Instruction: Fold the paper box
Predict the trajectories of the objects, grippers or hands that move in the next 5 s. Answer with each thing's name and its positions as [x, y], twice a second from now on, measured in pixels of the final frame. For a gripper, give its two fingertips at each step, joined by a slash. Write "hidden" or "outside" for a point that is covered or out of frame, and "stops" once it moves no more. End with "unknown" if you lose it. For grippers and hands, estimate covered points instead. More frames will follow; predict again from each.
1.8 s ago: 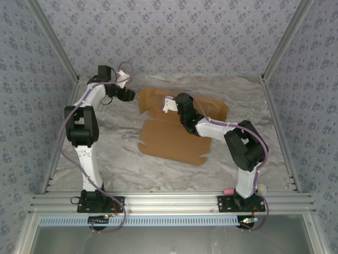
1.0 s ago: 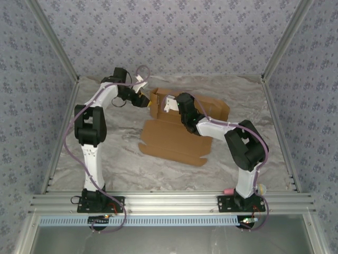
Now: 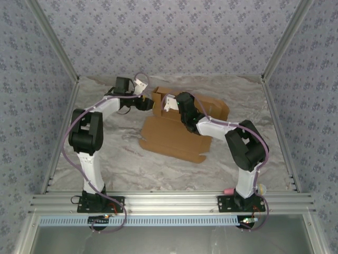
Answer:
brown cardboard box: [181, 124] [181, 123] [182, 123] [181, 124] [180, 124] [179, 122] [177, 123] [175, 123] stops
robot's left gripper: [147, 100]/[154, 104] [147, 99]/[156, 103] [150, 99]/[157, 104] [152, 99]/[158, 103] [153, 99]/[159, 102] [153, 97]/[158, 99] [154, 98]/[156, 99] [152, 98]/[153, 98] stops

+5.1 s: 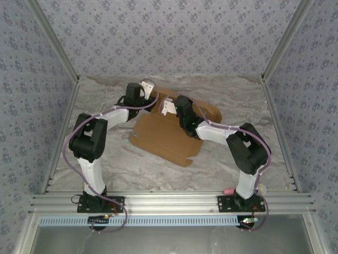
robot's left gripper: [151, 98]/[155, 99] [150, 97]/[154, 98] [151, 96]/[154, 97] [151, 96]/[152, 96] [153, 95]/[154, 95] [146, 96]/[153, 97] [144, 97]/[153, 100] [147, 96]/[155, 98] [151, 98]/[154, 98] stops

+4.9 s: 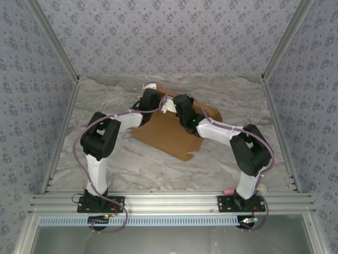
robot's left gripper: [152, 98]/[155, 97] [147, 99]/[156, 100] [150, 94]/[157, 95] [155, 94]/[157, 95] [153, 96]/[154, 96] [146, 98]/[147, 98] [143, 99]/[144, 99] stops
robot's right gripper: [183, 98]/[183, 97] [184, 98]/[185, 97] [184, 97]/[185, 97] [184, 97]/[184, 97] [183, 100]/[185, 95] [185, 104]/[192, 94] [195, 97]/[208, 94] [190, 99]/[201, 100] [188, 96]/[195, 99] [189, 97]/[196, 100] [196, 103]/[206, 105]

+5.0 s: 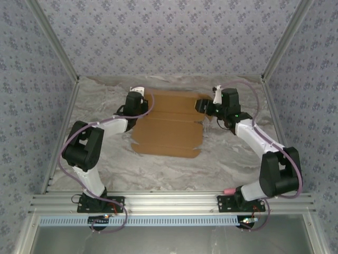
robot's right gripper: [197, 104]/[206, 105] [195, 121]/[206, 122] [194, 122]/[205, 124] [192, 116]/[202, 117] [186, 117]/[193, 117] [186, 118]/[193, 117] [195, 112]/[204, 110] [225, 101]/[235, 102] [208, 108]/[215, 108] [200, 107]/[204, 106] [196, 107]/[201, 105]

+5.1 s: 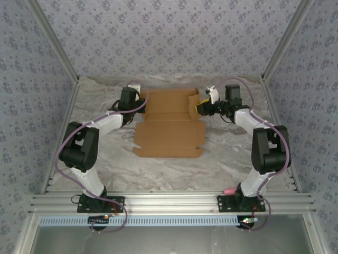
brown cardboard box: [170, 123] [170, 122] [172, 121] [174, 122] [175, 121] [175, 121] [178, 122] [176, 122] [175, 123] stops
robot's right gripper: [195, 107]/[200, 104] [193, 103]/[197, 101] [195, 101]/[198, 101] [200, 101]/[201, 101] [198, 104]/[202, 104] [199, 103]/[201, 103] [203, 102]/[204, 102] [199, 104]/[206, 105] [192, 104]/[206, 105] [192, 103]/[210, 101] [198, 83]/[213, 85]

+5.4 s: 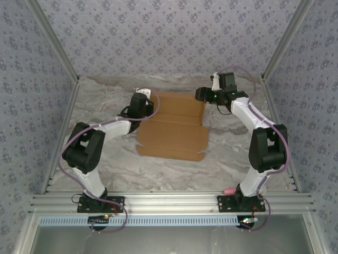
brown cardboard box: [174, 126] [174, 126] [174, 126] [174, 126] [174, 126] [174, 126] [174, 126] [174, 126] [173, 125] [173, 119] [174, 113]
robot's left gripper: [148, 102]/[148, 102] [147, 103]/[148, 104] [145, 106]/[151, 107] [143, 99]/[155, 101] [138, 88]/[148, 88] [142, 94]/[148, 93] [142, 94]/[149, 93] [136, 93]/[147, 93] [141, 108]/[149, 109] [140, 104]/[148, 105] [122, 91]/[134, 90]

